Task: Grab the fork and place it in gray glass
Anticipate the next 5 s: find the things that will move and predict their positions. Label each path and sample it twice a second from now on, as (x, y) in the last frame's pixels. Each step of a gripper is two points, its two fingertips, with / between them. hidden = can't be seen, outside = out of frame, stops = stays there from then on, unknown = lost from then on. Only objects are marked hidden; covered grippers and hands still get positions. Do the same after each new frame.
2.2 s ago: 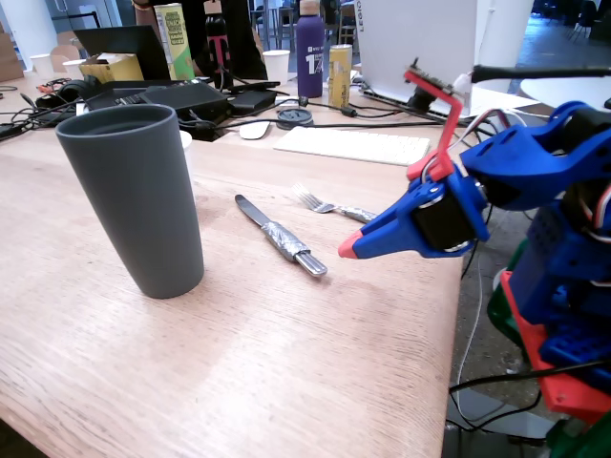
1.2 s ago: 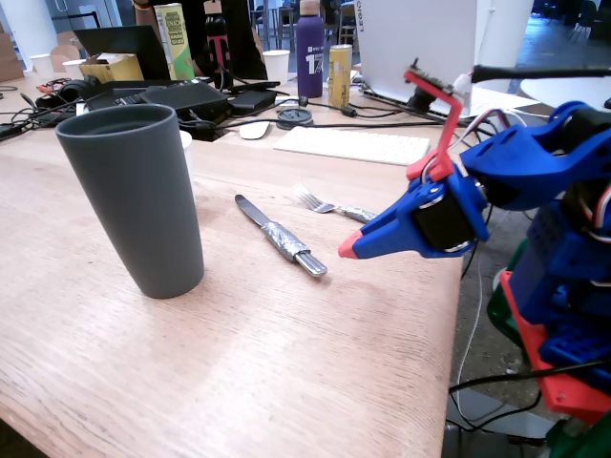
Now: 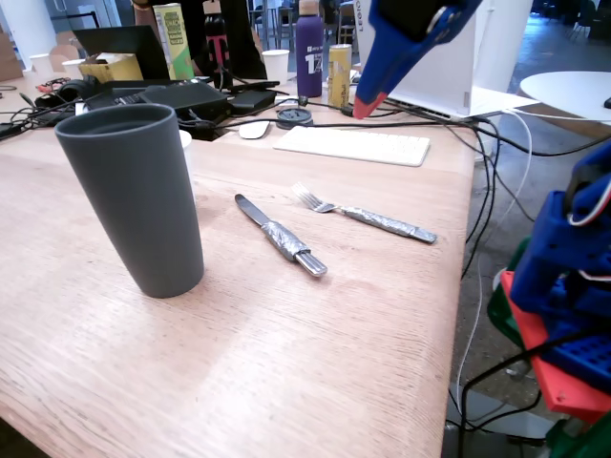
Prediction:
silver fork with taped handle: (365, 216) (365, 216) (365, 216) (365, 216) (365, 216) (365, 216) (365, 216) (365, 216) (369, 183) (371, 137) (323, 68)
gripper: (354, 124)/(354, 124) (369, 119)/(369, 119) (373, 159)/(373, 159) (363, 180)/(364, 180) (363, 182)/(382, 168) (364, 207)/(382, 193) (354, 212)/(372, 199) (366, 228)/(383, 214) (365, 230)/(368, 228) (371, 133)/(375, 130) (286, 103)/(289, 100)

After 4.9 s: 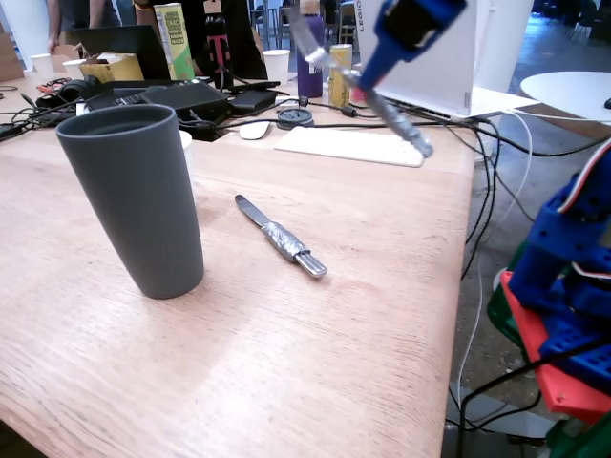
silver fork with taped handle: (356, 84) (191, 2) (85, 7) (55, 84) (105, 126) (134, 186) stops
gripper: (355, 102)/(358, 100) outside outside (11, 62)/(20, 60) (76, 88)/(101, 79) outside (292, 87)/(301, 79) (313, 211)/(315, 208) (340, 260)/(340, 260) stops

